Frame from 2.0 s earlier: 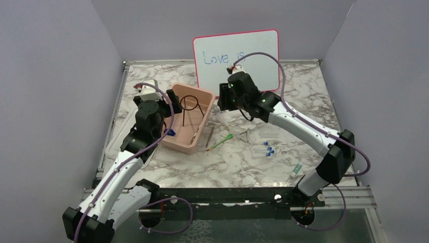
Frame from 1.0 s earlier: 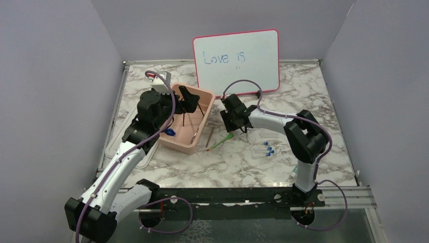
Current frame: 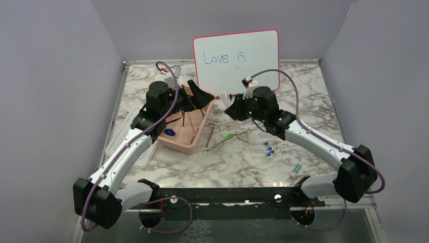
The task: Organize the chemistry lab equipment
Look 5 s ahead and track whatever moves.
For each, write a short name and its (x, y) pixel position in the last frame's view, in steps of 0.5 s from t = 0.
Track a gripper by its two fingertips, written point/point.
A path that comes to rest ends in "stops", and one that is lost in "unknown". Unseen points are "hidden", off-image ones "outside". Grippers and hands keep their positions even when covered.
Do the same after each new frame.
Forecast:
clear plastic pipette bundle: (228, 106) (218, 104) (210, 105) (193, 113) (170, 122) stops
robot's left gripper: (201, 98)/(213, 96) (215, 98)/(223, 95) (217, 99)/(219, 98) (197, 93)/(199, 93) (172, 111)/(176, 112) (167, 115)/(172, 117) (165, 116)/(171, 119) (167, 107)/(178, 109) (165, 115)/(173, 115) (168, 113)/(171, 113) (171, 103)/(175, 103)
robot's right gripper: (225, 111)/(228, 110) (215, 110)/(217, 109) (212, 114)/(217, 111) (221, 114)/(229, 110) (225, 124)/(233, 121) (225, 124)/(233, 122) (226, 125)/(234, 123) (230, 125)/(239, 124) (233, 125)/(242, 124) (234, 130)/(244, 129) (235, 129)/(245, 128)

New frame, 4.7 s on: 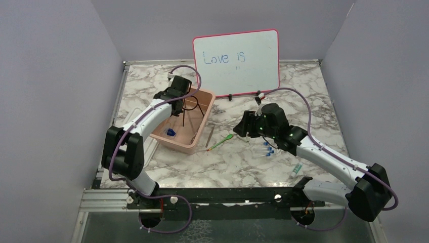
green plastic spatula: (221, 142) (221, 142) (221, 142) (220, 142) (220, 142) (222, 140) (221, 135) (221, 129) (205, 115) (189, 119) (172, 123)
robot's left gripper: (170, 110)/(172, 110) (172, 97)/(178, 97) (189, 92)/(200, 94) (195, 98)/(205, 102) (194, 98)/(206, 102) (195, 99)/(206, 104) (209, 108)/(218, 113) (225, 121)/(227, 122) (213, 113)/(213, 113) (170, 110)/(170, 110) (167, 119)/(169, 120)
robot's right gripper: (234, 129)/(244, 128) (235, 131)/(245, 130) (232, 135)/(241, 135) (229, 138)/(236, 139) (226, 134)/(229, 134) (226, 130)/(226, 130) (228, 111)/(228, 111) (228, 113)/(228, 113) (226, 111)/(232, 112) (229, 125)/(235, 125) (226, 133)/(232, 134)

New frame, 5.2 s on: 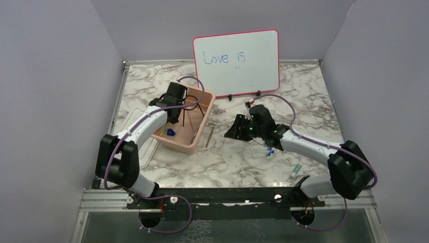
metal tweezers: (210, 136) (210, 136) (211, 136) (210, 134) (199, 124) (185, 125) (182, 132) stops
robot's left gripper: (167, 116)/(172, 118) (173, 97)/(184, 99) (174, 99)/(188, 103) (170, 99)/(185, 103) (168, 99)/(184, 103) (147, 94)/(166, 95) (139, 95)/(159, 94) (138, 95)/(159, 94) (141, 95)/(163, 94) (151, 94)/(171, 94) (152, 94)/(172, 94)
robot's right gripper: (225, 135)/(231, 137) (212, 133)/(219, 135) (210, 131)/(217, 133) (214, 132)/(215, 132) (218, 118)/(218, 118) (189, 110)/(190, 110) (181, 121)/(182, 122) (180, 122)/(185, 123) (206, 104)/(214, 105) (241, 123)/(251, 124) (245, 135)/(251, 135)

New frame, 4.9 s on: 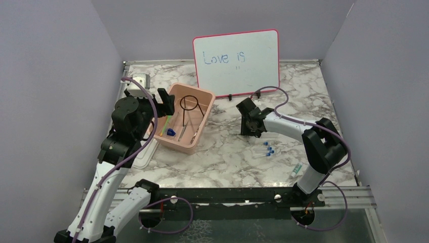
white clay triangle: (244, 136) (239, 124) (234, 113) (206, 115) (181, 128) (183, 136) (183, 136) (183, 136) (183, 136) (183, 136) hidden
robot's left gripper: (153, 94)/(173, 95) (149, 94)/(169, 94) (145, 94)/(166, 93) (139, 92)/(161, 91) (137, 92)/(159, 91) (138, 92)/(160, 91) (139, 92)/(161, 91) (158, 90)/(181, 95) (211, 96)/(223, 105) (244, 120)/(251, 126) (252, 135)/(256, 140)
robot's right gripper: (244, 134)/(251, 134) (247, 135)/(248, 135) (242, 118)/(242, 118) (211, 107)/(212, 107) (181, 127)/(182, 127) (181, 131)/(183, 130) (185, 124)/(190, 123) (228, 112)/(233, 112) (264, 131)/(268, 133) (284, 124)/(286, 127) (279, 133)/(282, 136)

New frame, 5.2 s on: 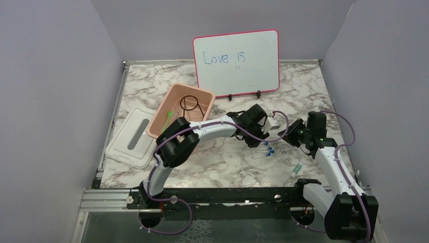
blue-capped test tube: (261, 144) (259, 141) (258, 140) (255, 132) (256, 128) (258, 125) (260, 121) (262, 116) (261, 105) hidden hidden
robot's left gripper: (254, 141)/(257, 146) (253, 142)/(255, 146) (253, 142)/(254, 142) (248, 137)/(248, 138) (252, 128)/(253, 129) (251, 128)/(252, 129) (251, 129)/(251, 130) (245, 121)/(252, 132) (230, 107)/(243, 119) (218, 107)/(233, 122) (216, 110)/(231, 125)
robot's right gripper: (279, 133)/(282, 136) (279, 134)/(281, 136) (278, 134)/(280, 137) (265, 134)/(269, 138) (259, 125)/(262, 130) (258, 122)/(261, 126) (257, 120)/(259, 123) (259, 118)/(259, 119) (260, 101)/(262, 102) (268, 101)/(270, 102) (267, 105)/(269, 105)

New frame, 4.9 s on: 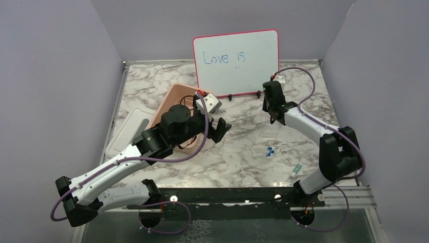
robot's left gripper: (216, 110)/(231, 125) (214, 110)/(230, 124) (213, 109)/(229, 123) (213, 109)/(229, 123) (212, 109)/(228, 123) (212, 109)/(228, 122) (212, 109)/(228, 122) (211, 109)/(228, 122) (211, 109)/(228, 122) (214, 111)/(230, 124) (237, 131)/(244, 137)
robot's right gripper: (268, 104)/(270, 104) (265, 106)/(267, 106) (263, 102)/(265, 103) (262, 106)/(264, 106) (260, 108)/(262, 108) (259, 107)/(260, 108) (258, 108)/(260, 108) (259, 108)/(261, 108) (258, 111)/(263, 111) (260, 101)/(271, 104) (276, 133)/(283, 138)

